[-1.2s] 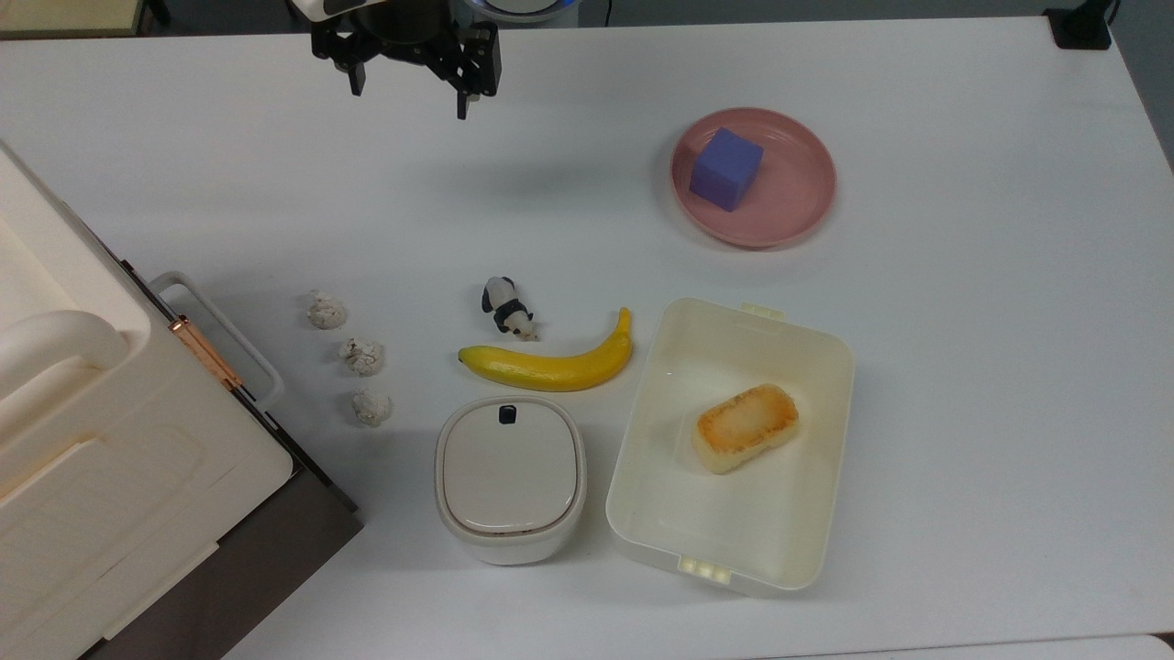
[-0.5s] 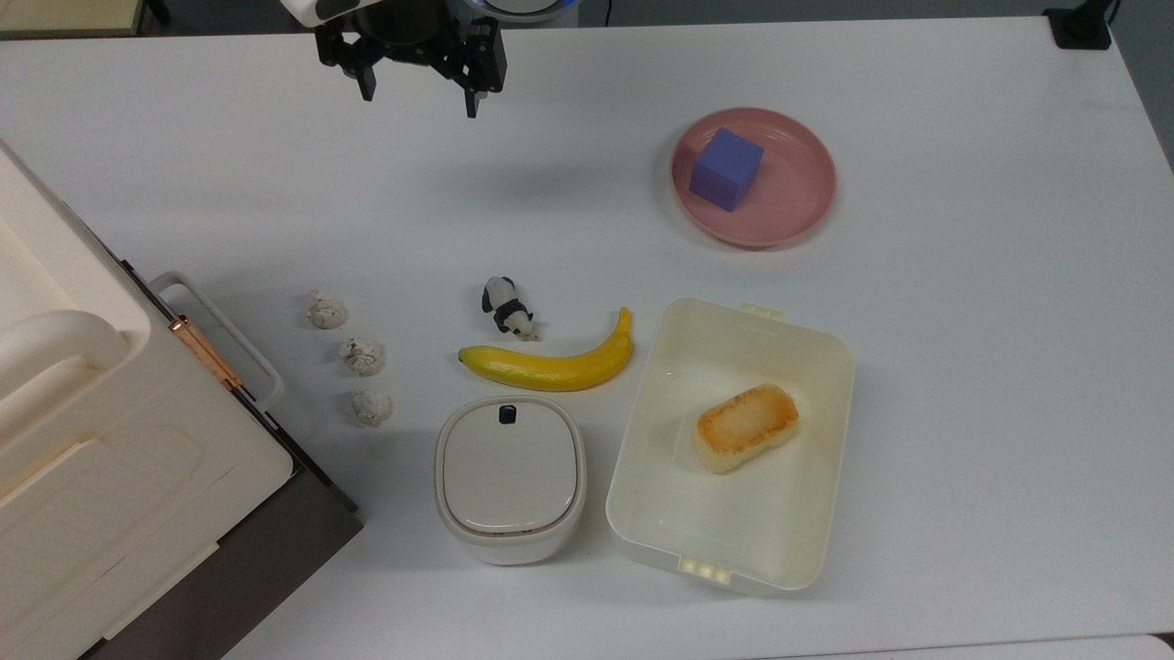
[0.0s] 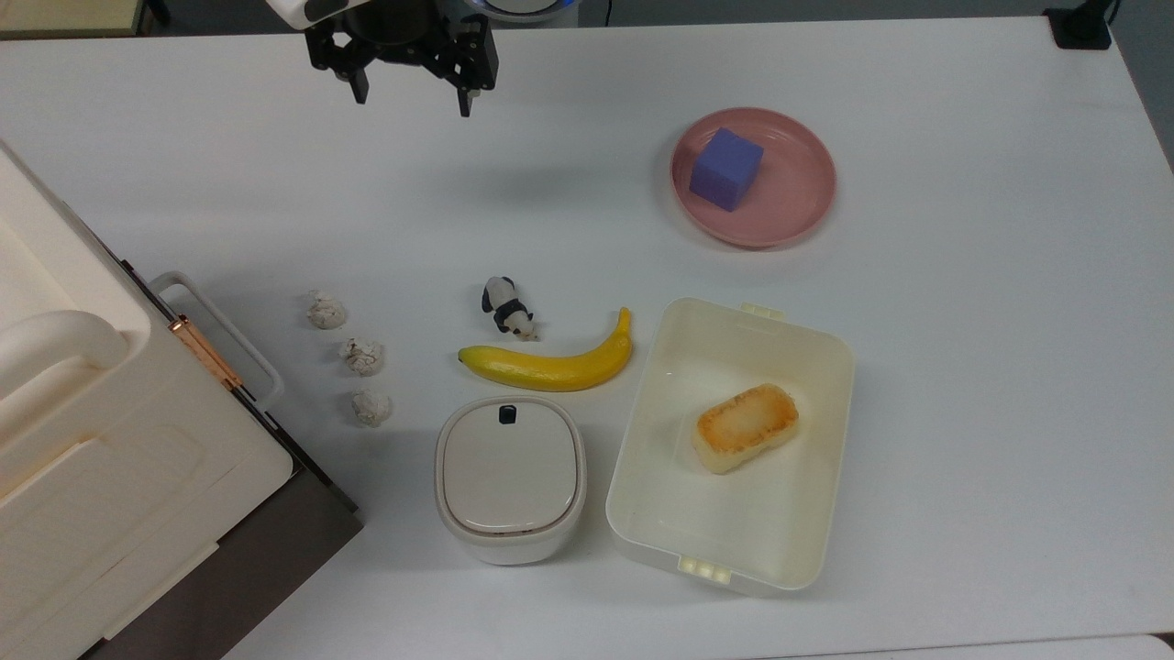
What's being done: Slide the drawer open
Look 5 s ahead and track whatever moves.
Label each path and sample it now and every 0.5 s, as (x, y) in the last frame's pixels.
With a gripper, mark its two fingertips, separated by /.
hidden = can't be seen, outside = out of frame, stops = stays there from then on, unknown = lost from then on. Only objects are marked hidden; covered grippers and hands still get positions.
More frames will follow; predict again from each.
wooden drawer with white handle: (138, 403) (138, 403) (138, 403) (138, 403) (138, 403) (138, 403) (138, 403) (138, 403) (141, 401) (164, 387) (216, 353)
gripper: (366, 101)/(461, 111) (263, 132)/(366, 137) (184, 185)/(292, 185) (183, 258)/(289, 258) (185, 266)/(286, 266) (218, 306)/(308, 301) (196, 339)/(277, 326) (209, 348)/(270, 333) (236, 357)/(291, 341) (259, 353)/(293, 341) (316, 307)/(348, 293)

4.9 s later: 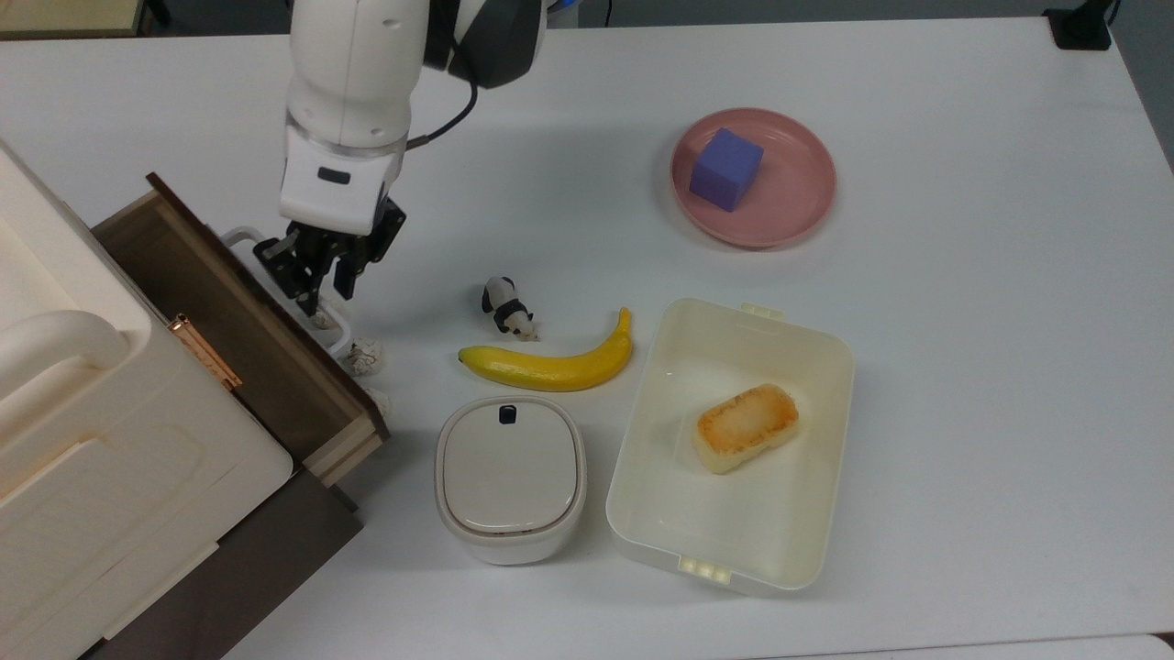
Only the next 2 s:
wooden drawer with white handle: (209, 358) (250, 332) stops
gripper: (307, 314)/(340, 300) (351, 278)/(382, 263) (388, 211)/(452, 190) (417, 144)/(513, 137) (384, 104)/(480, 110)

